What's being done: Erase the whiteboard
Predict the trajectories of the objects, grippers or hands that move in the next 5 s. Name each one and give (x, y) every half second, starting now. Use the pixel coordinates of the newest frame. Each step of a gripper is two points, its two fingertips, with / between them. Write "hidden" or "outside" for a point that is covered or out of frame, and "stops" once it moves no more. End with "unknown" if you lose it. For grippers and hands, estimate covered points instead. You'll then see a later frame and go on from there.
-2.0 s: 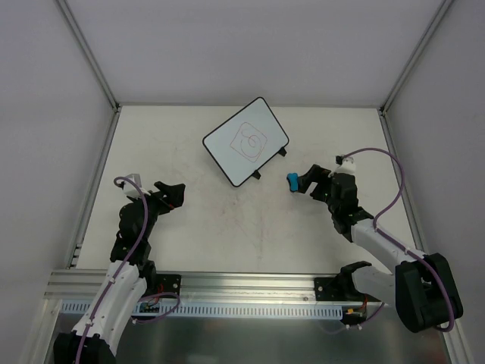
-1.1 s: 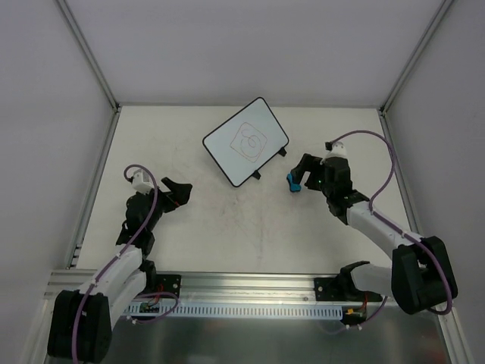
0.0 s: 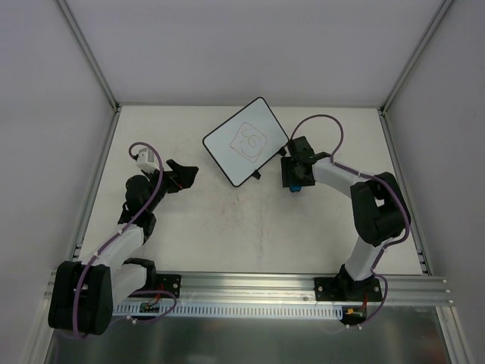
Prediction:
blue bone-shaped eraser: (293, 182) (293, 182) (293, 182) (296, 182) (297, 181) (296, 179) (296, 179) (295, 179) (290, 174) (269, 152) (249, 131)
robot's left gripper: (179, 170)/(197, 167) (179, 170)/(197, 167) (182, 173)/(200, 170) (194, 161)/(208, 159) (201, 152)/(213, 149) (213, 150)/(219, 148) (215, 152)/(219, 150) (219, 153)/(222, 152) (220, 151)/(222, 150) stops
robot's right gripper: (286, 185)/(301, 184) (289, 183)/(299, 182) (291, 182)/(297, 181) (293, 182)/(299, 182) (294, 181)/(301, 180) (294, 179)/(300, 178) (294, 179)/(300, 178) (294, 178)/(300, 178) (290, 177)/(297, 176) (270, 138)/(276, 138) (247, 131)/(252, 131)

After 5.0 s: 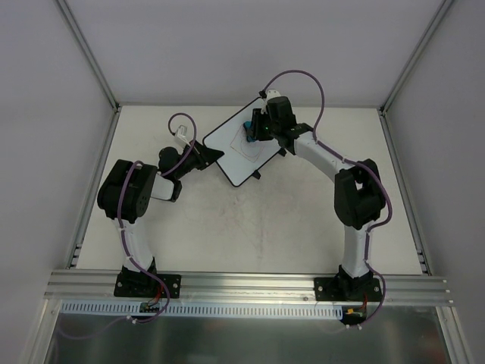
blue bone-shaped eraser: (249, 131) (242, 127) (243, 127) (236, 124) (238, 124) (259, 124) (265, 126) (244, 130) (227, 138) (227, 142) (249, 138)
robot's right gripper: (248, 132)/(254, 131) (241, 127)/(247, 127) (242, 127)/(248, 127) (235, 124)/(241, 123) (235, 124)/(241, 123) (261, 124)/(267, 125) (265, 125)/(271, 127) (242, 131)/(247, 130) (225, 141)/(230, 138) (224, 144)/(229, 141) (250, 138)/(256, 138)

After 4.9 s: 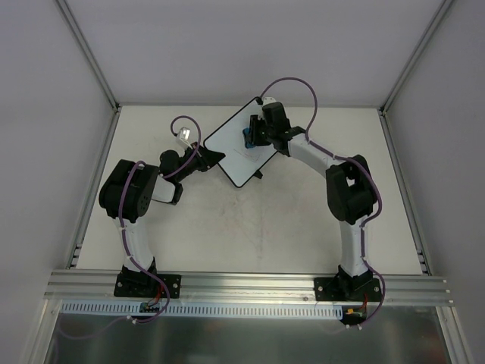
blue bone-shaped eraser: (249, 138) (249, 140) (249, 142) (241, 147) (233, 151) (248, 153) (262, 153) (253, 154) (244, 159) (253, 168) (280, 178)
robot's right gripper: (247, 139)/(252, 138) (265, 139)/(270, 141) (263, 141)/(268, 142) (239, 149)/(244, 147) (227, 155)/(232, 153) (256, 152)/(262, 153) (260, 153)/(265, 155) (247, 155)/(252, 157) (240, 160)/(245, 161) (247, 172)/(253, 173) (279, 177)/(286, 177)

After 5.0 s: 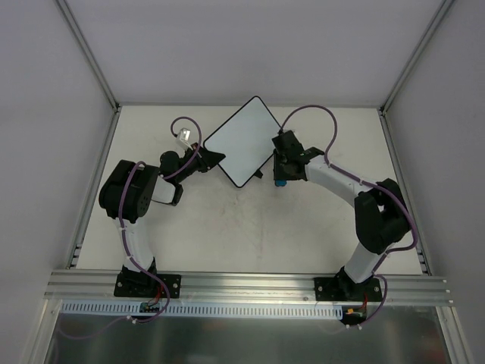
blue bone-shaped eraser: (280, 177) (287, 189) stops
robot's left gripper: (225, 155)/(225, 155) (225, 155)/(225, 155) (225, 155)/(225, 155) (225, 161)/(228, 160) (222, 164)/(231, 161) (221, 165)/(231, 162) (218, 170)/(228, 166) (213, 175)/(223, 171) (197, 176)/(209, 175) (177, 172)/(196, 173) (169, 184)/(190, 184)
robot's right gripper: (277, 176)/(283, 176) (285, 188)/(291, 188) (280, 188)/(295, 188) (278, 189)/(296, 188) (276, 189)/(296, 188) (273, 190)/(297, 188) (273, 188)/(297, 186) (273, 190)/(298, 188) (278, 182)/(304, 181) (288, 173)/(315, 170) (303, 183)/(330, 183)

